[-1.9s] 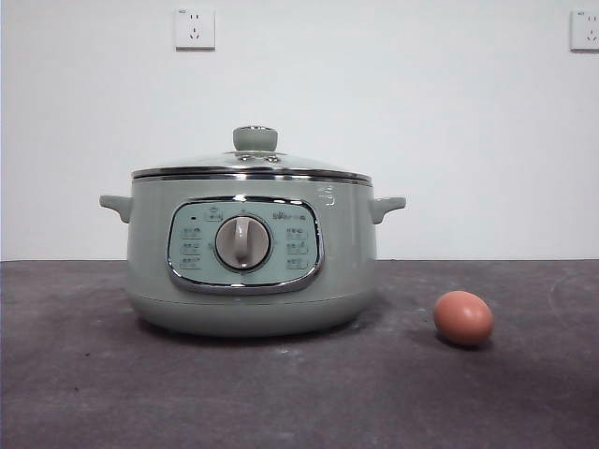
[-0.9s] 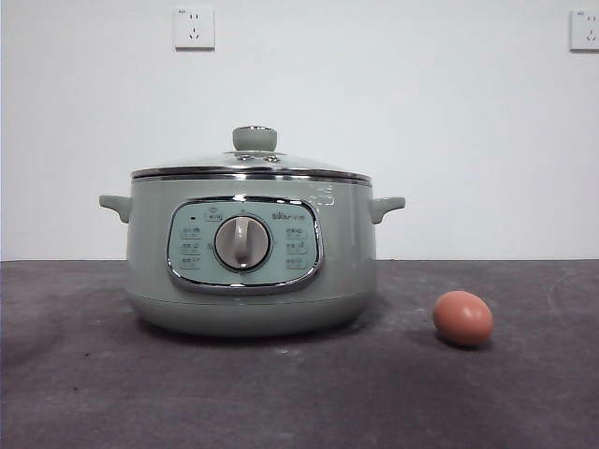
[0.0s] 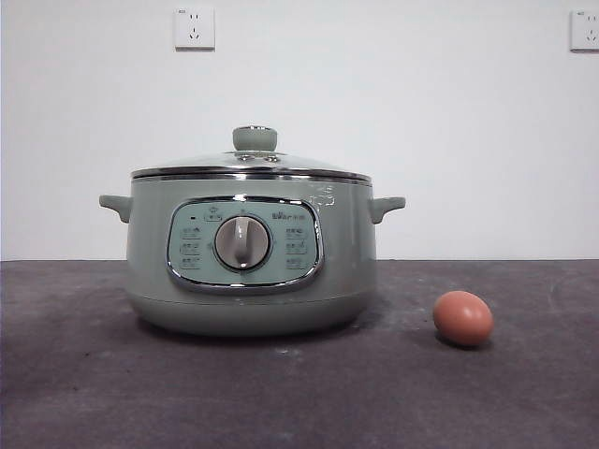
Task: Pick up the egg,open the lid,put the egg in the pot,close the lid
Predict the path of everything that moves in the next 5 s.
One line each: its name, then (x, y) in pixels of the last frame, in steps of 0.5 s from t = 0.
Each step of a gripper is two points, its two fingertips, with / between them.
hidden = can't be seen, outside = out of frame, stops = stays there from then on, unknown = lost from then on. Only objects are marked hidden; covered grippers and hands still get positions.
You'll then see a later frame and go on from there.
brown egg: (463, 318) (463, 318) (463, 318) (463, 319) (471, 280) (515, 134) (570, 10) (579, 4) (579, 4) (579, 4) (484, 29)
glass pot lid with green knob: (252, 160) (252, 160) (252, 160) (252, 160) (252, 160) (252, 160) (252, 160) (252, 160) (251, 158) (244, 134) (149, 17)
left gripper: outside outside outside outside outside outside (157, 64)/(220, 43) (224, 154)/(285, 141) (235, 146)/(276, 142) (224, 114)/(266, 107) outside
right gripper: outside (567, 16)/(597, 42) (429, 236)/(519, 260) (432, 293)/(501, 298) (440, 286)/(497, 279) (482, 134)/(546, 132) (523, 10)/(597, 15) outside outside outside (438, 24)/(499, 42)

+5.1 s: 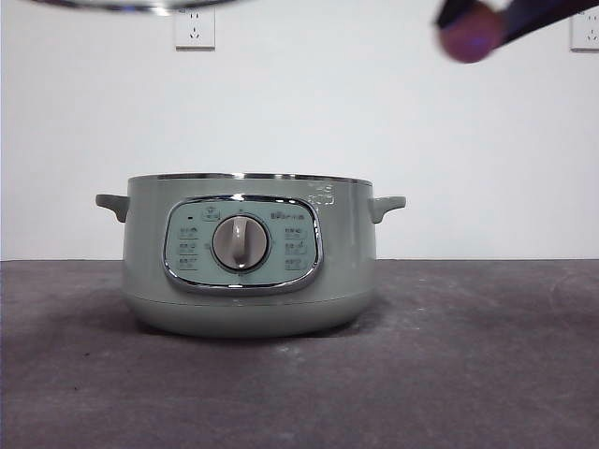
brown egg: (471, 33) (269, 130) hidden hidden hidden hidden hidden hidden hidden hidden hidden
glass pot lid with green knob: (136, 1) hidden hidden (131, 1) (173, 51) (221, 125) (238, 154) (251, 152) (252, 158) stops
left gripper: outside outside outside outside (187, 56)/(234, 54) (206, 101)/(250, 98) (223, 137)/(265, 133) (235, 133)/(277, 129) (236, 145)/(277, 141) (237, 148)/(278, 144) (229, 142)/(284, 130)
right gripper: (438, 24)/(499, 42) (244, 131)/(286, 139) (232, 224)/(273, 230) outside outside outside outside outside outside outside outside

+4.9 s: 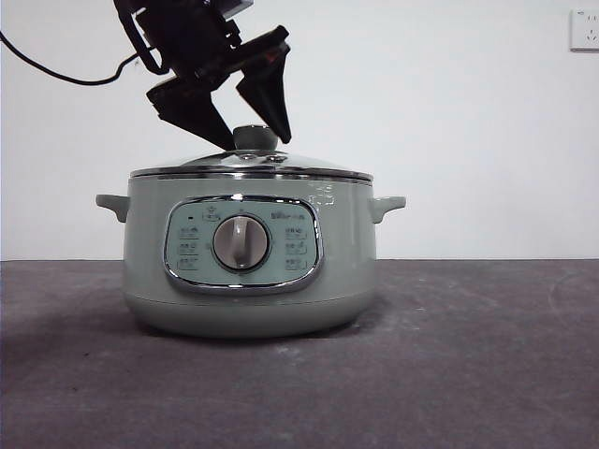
left gripper: (234, 152)/(287, 142) (197, 75)/(264, 48) outside outside outside outside outside outside outside outside outside

